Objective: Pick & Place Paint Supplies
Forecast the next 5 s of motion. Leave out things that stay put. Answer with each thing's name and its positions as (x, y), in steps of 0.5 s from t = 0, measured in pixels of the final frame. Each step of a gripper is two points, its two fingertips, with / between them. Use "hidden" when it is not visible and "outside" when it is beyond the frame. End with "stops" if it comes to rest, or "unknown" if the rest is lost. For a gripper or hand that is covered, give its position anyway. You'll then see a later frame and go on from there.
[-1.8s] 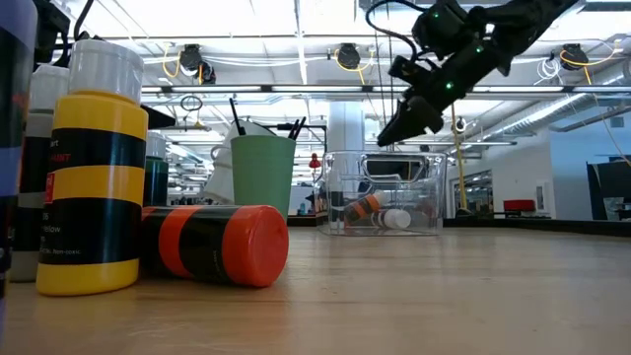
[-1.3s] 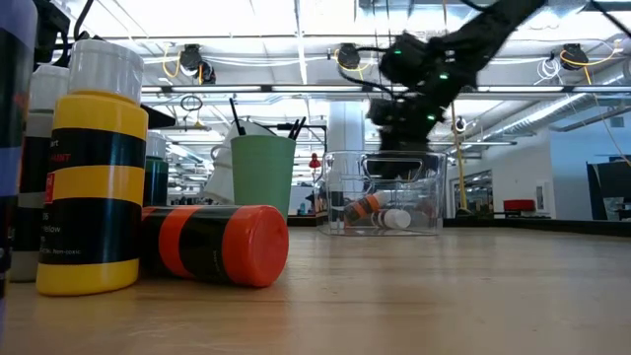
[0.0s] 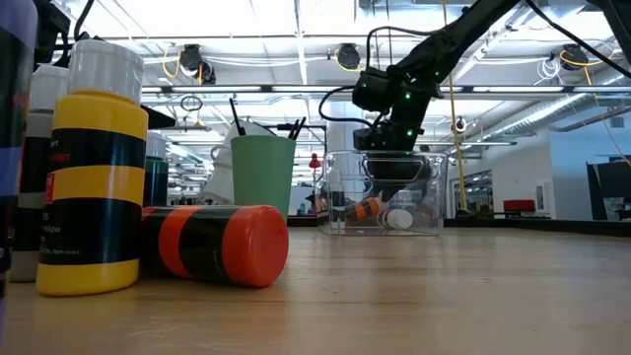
clear plastic bin: (381, 193) (381, 193) (381, 193) (379, 193) (387, 193) (394, 193) stops
white paint bottle: (337, 200) (337, 200) (337, 200) (336, 200) (349, 200) (357, 199) (355, 200) stops
black paint bottle: (359, 216) (359, 216) (359, 216) (357, 215) (365, 212) (372, 211) (374, 210) stops
orange paint bottle: (367, 208) (367, 209) (367, 209) (366, 211) (372, 216) (377, 219) stops
white paint bottle with red-marked label: (394, 219) (394, 219) (394, 219) (394, 219) (400, 219) (405, 219) stops
right gripper: (384, 205)/(375, 197) (383, 205)/(375, 198) (382, 205)/(375, 199) (376, 209)/(372, 201) (370, 193)/(365, 186) (376, 159)/(371, 153) (389, 121)/(386, 117) (402, 83)/(401, 80) (417, 80)/(417, 76) (409, 89)/(409, 85) (399, 132)/(398, 128)

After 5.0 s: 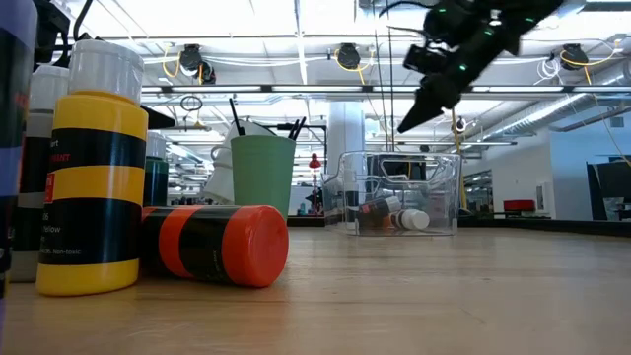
left gripper: (175, 121)/(174, 122) (175, 120)/(174, 121) (175, 119)/(174, 120) (175, 119)/(174, 120) (175, 119)/(174, 120) (175, 119)/(174, 120) (175, 119)/(174, 120) (176, 113)/(174, 114) (179, 94)/(177, 96) (179, 91)/(177, 93) (179, 88)/(177, 90)
right gripper: (399, 132)/(398, 128) (397, 165)/(391, 160) (397, 188)/(390, 181) (399, 203)/(391, 195) (398, 220)/(391, 208) (395, 214)/(390, 205) (380, 171)/(377, 165) (381, 95)/(379, 91) (419, 128)/(413, 124) (432, 147)/(419, 143) (433, 179)/(424, 168)

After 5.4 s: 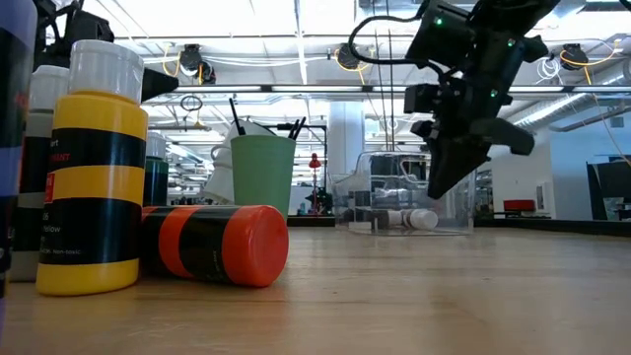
clear plastic bin: (406, 193) (415, 184) (434, 166) (443, 167) (448, 154) (440, 160) (432, 165) stops
white paint bottle: (362, 200) (359, 197) (354, 184) (355, 184) (350, 174) (344, 179) (338, 185) stops
black paint bottle: (376, 219) (374, 219) (371, 213) (366, 217) (345, 209) (344, 214) (343, 220) stops
white paint bottle with red-marked label: (418, 219) (425, 220) (441, 216) (443, 221) (438, 218) (428, 220) (418, 222) stops
left gripper: (179, 83)/(177, 85) (207, 14)/(204, 18) outside outside outside outside (313, 37)/(317, 31) (350, 57)/(356, 51) (392, 110)/(403, 101) (374, 146)/(393, 138) (369, 178)/(388, 173)
right gripper: (433, 199)/(430, 191) (456, 192)/(453, 184) (496, 173)/(491, 164) (515, 177)/(508, 168) (537, 164)/(529, 152) outside outside (489, 45)/(492, 41) (498, 49)/(501, 43) (507, 55)/(512, 43) (510, 59)/(515, 45)

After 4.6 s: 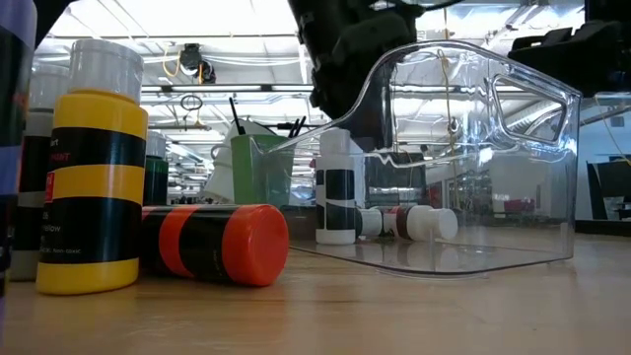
clear plastic bin: (429, 168) (429, 168) (429, 168) (429, 168) (426, 169) (416, 174) (416, 174) (413, 173) (408, 171) stops
white paint bottle: (335, 187) (335, 187) (303, 192) (343, 226) (342, 226) (339, 226) (340, 226) (338, 226) (335, 226) (334, 226) (330, 225)
black paint bottle: (343, 222) (343, 222) (343, 222) hidden hidden hidden hidden hidden (312, 219) stops
left gripper: (368, 152)/(388, 145) (370, 184)/(388, 180) (367, 200)/(381, 196) (350, 210)/(358, 205) (356, 216)/(367, 210) (353, 226)/(363, 220) (347, 224)/(356, 218) (346, 221)/(353, 216) (347, 218)/(353, 214) (346, 216)/(352, 212) (321, 214)/(328, 211)
right gripper: (509, 56)/(515, 42) (511, 59)/(516, 45) (511, 59)/(516, 44) (511, 59)/(516, 44) (510, 62)/(515, 45) (508, 73)/(515, 45) (508, 73)/(515, 45) (507, 74)/(515, 45) stops

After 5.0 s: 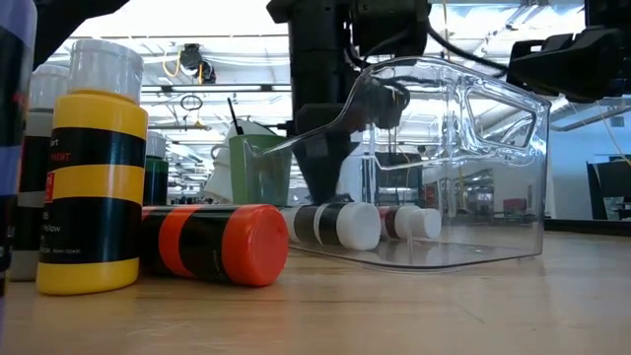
black paint bottle: (312, 219) (313, 219) (328, 190) (345, 153) (367, 49) (336, 55) (335, 55) (337, 49) (356, 51) (380, 55) (404, 58)
left gripper: (321, 214)/(328, 211) (311, 218)/(318, 215) (325, 189)/(331, 184) (345, 151)/(351, 145) (365, 50)/(370, 42) (340, 48)/(345, 40) (337, 48)/(343, 40) (338, 43)/(344, 35) (334, 51)/(339, 39) (330, 62)/(332, 45) (325, 73)/(326, 50)
right gripper: (507, 79)/(515, 45) (507, 81)/(515, 45) (507, 81)/(515, 45) (507, 81)/(515, 45) (507, 78)/(514, 43) (502, 74)/(507, 39) (470, 55)/(467, 17) (382, 16)/(369, 5) (377, 17)/(360, 13) (393, 26)/(373, 27) (409, 36)/(387, 41)

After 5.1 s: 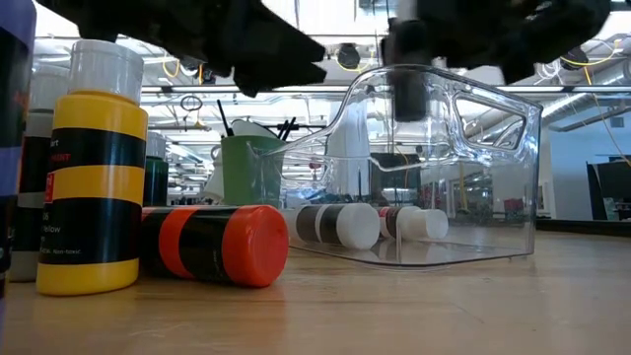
clear plastic bin: (404, 173) (405, 171) (406, 169) (405, 168) (408, 169) (403, 171) (395, 173) (386, 175) stops
black paint bottle: (409, 59) (412, 108) (415, 156) (408, 182) (418, 185) (413, 186) (405, 187) (396, 187) stops
left gripper: (324, 75)/(324, 51) (321, 70)/(321, 45) (318, 66)/(317, 40) (317, 65)/(317, 38) (318, 76)/(321, 44) (322, 116)/(327, 90) (325, 163)/(334, 146) (329, 211)/(341, 202) (328, 215)/(343, 208) (324, 218)/(339, 213) (324, 219)/(338, 214)
right gripper: (412, 37)/(389, 43) (415, 71)/(389, 78) (418, 105)/(389, 113) (421, 113)/(385, 121) (410, 59)/(398, 28) (434, 55)/(431, 15) (465, 64)/(469, 23) (497, 73)/(507, 31) stops

